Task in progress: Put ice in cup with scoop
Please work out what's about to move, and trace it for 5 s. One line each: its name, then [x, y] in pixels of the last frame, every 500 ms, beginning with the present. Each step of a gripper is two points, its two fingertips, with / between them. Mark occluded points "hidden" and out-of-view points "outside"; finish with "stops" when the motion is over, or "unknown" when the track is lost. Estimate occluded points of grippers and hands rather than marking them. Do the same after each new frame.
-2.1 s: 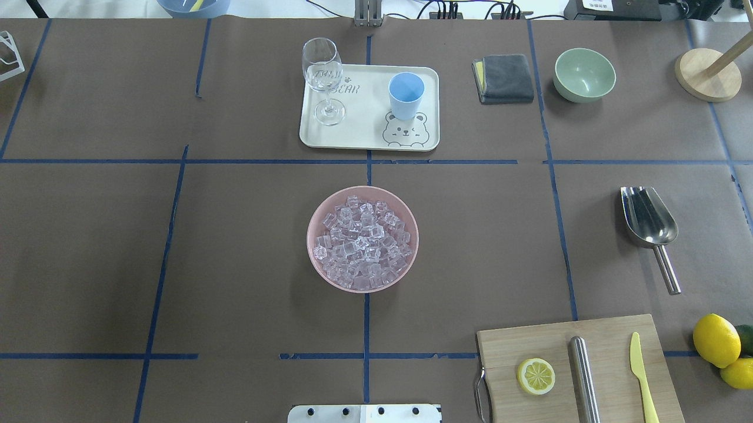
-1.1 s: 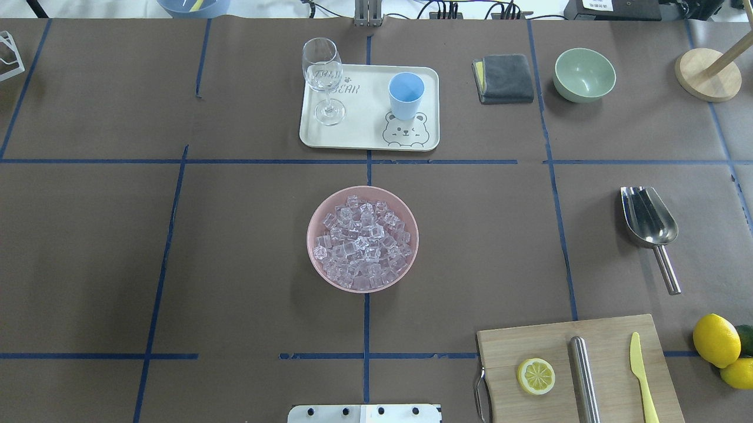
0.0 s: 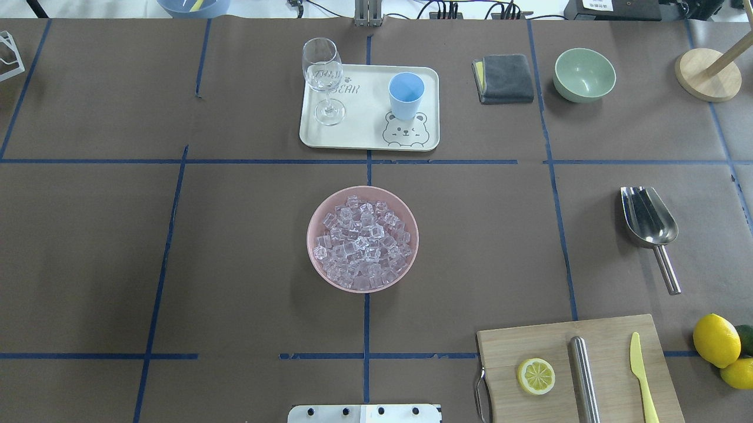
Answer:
metal scoop: [652, 230] [652, 230] [652, 230] [652, 230] [652, 230] [650, 230] [640, 229] [622, 220] [577, 225] [524, 222] [471, 214]
robot's left gripper: outside outside outside outside outside outside outside outside outside/[7, 173] [79, 142]/[94, 173] [158, 151]/[166, 186]
robot's right gripper: outside [739, 232]/outside [671, 248]/[709, 247] [647, 266]/[686, 264] [642, 279]/[679, 276] [646, 281]/[669, 280] [653, 283]/[662, 281] [642, 275]/[650, 272] [598, 285]/[605, 280] [550, 277]/[558, 271] [498, 260]/[506, 252]

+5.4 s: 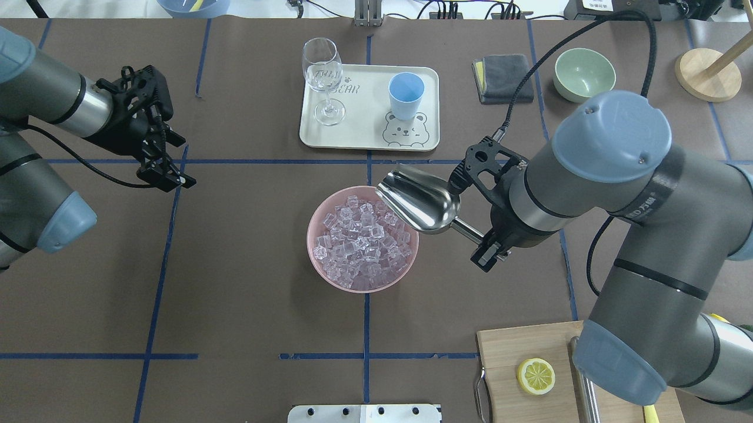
metal scoop: [429, 207] [435, 220] [433, 222] [430, 223] [427, 226] [424, 230] [420, 235] [413, 240] [408, 245] [405, 252] [403, 255]
robot's left gripper: [184, 149]/[191, 186] [200, 150]/[208, 188] [210, 154]/[216, 193] [212, 154]/[217, 194] stops
robot's right gripper: [479, 256]/[486, 247] [493, 254]/[499, 243] [516, 244]/[520, 232] [506, 240]/[510, 227] [495, 245]/[498, 232] [501, 248]/[502, 234] [491, 252]/[493, 238] [475, 261]/[478, 249] [459, 270]/[464, 258] [469, 280]/[474, 270] [470, 286]/[474, 275]

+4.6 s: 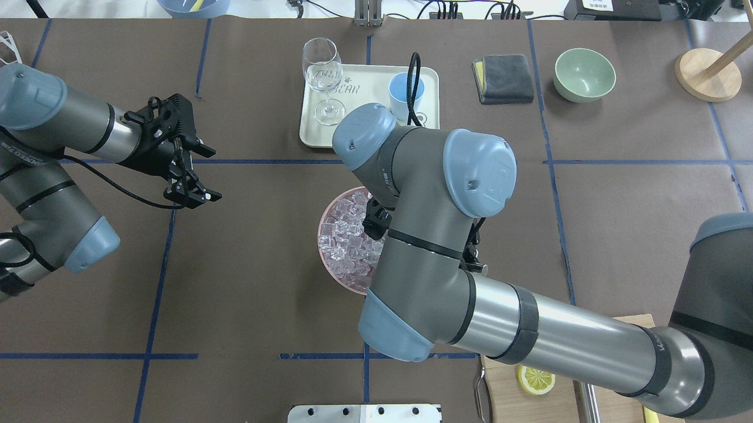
metal scoop: [405, 253] [403, 255] [401, 255] [402, 250] [401, 249] [399, 249] [393, 248] [390, 245] [386, 245] [382, 246] [378, 247]
robot's right gripper: [471, 282]/[475, 271] [469, 286]/[473, 275] [460, 285]/[464, 275] [459, 282]/[464, 272] [455, 283]/[460, 274] [452, 285]/[457, 276] [449, 286]/[454, 276] [444, 286]/[449, 277] [442, 288]/[448, 279] [440, 295]/[445, 286] [435, 301]/[441, 292]

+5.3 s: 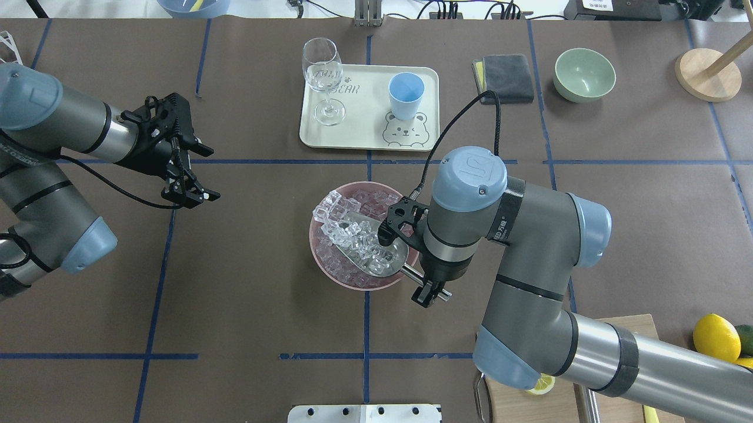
metal scoop: [376, 248] [376, 247] [376, 246] [377, 244] [380, 233] [395, 201] [419, 146] [428, 103] [433, 91] [438, 90] [441, 91]
robot's right gripper: [428, 300]/[434, 291] [425, 299]/[430, 290] [427, 297]/[433, 288] [428, 296]/[434, 287] [428, 291]/[434, 282] [443, 257]/[449, 249] [456, 205]/[463, 199] [459, 159]/[467, 155] [466, 144]/[474, 139] [472, 139]/[479, 133] [480, 136]/[488, 130]

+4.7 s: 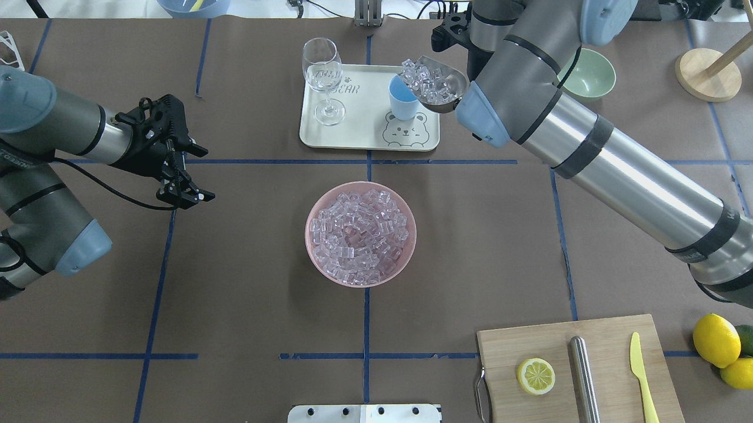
metal scoop: [440, 90] [441, 92] [442, 93] [443, 92] [443, 92] [444, 91] [446, 89] [461, 92] [501, 106] [558, 135] [615, 170]
robot's right gripper: [477, 139]/[485, 133] [481, 135]/[489, 129] [486, 134]/[494, 127] [495, 132]/[502, 126] [503, 128]/[511, 121] [510, 120]/[517, 112] [518, 112]/[525, 104] [524, 108]/[531, 100] [561, 134]/[567, 125] [599, 191]/[607, 185] [639, 230]/[648, 226]

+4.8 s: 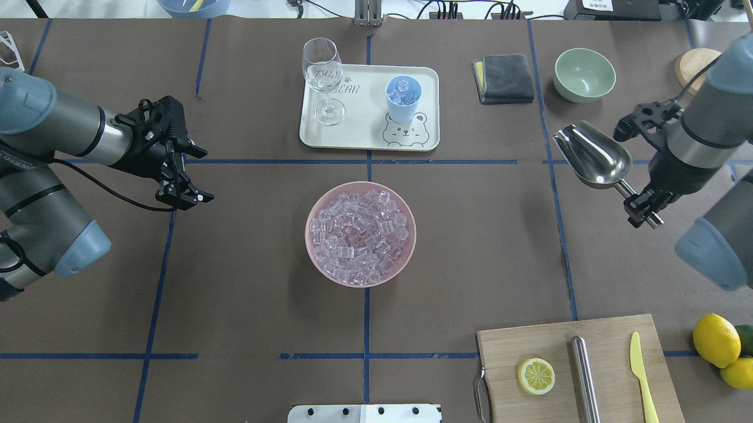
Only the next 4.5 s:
metal scoop: [601, 165] [639, 185] [646, 217] [651, 222] [656, 228] stops
robot's left gripper: [205, 160]/[210, 200] [206, 160]/[210, 199] [205, 159]/[210, 199] [205, 158]/[210, 198] [206, 157]/[211, 197] [207, 157]/[211, 198] [206, 157]/[211, 198] [205, 156]/[210, 197] [146, 146]/[158, 184] outside/[19, 139]
robot's right gripper: [629, 222]/[638, 217] [644, 245]/[654, 244] [651, 276]/[660, 275] [655, 284]/[665, 284] [657, 285]/[667, 285] [657, 286]/[667, 286] [654, 284]/[664, 284] [641, 280]/[676, 281] [655, 262]/[699, 263] [718, 224]/outside

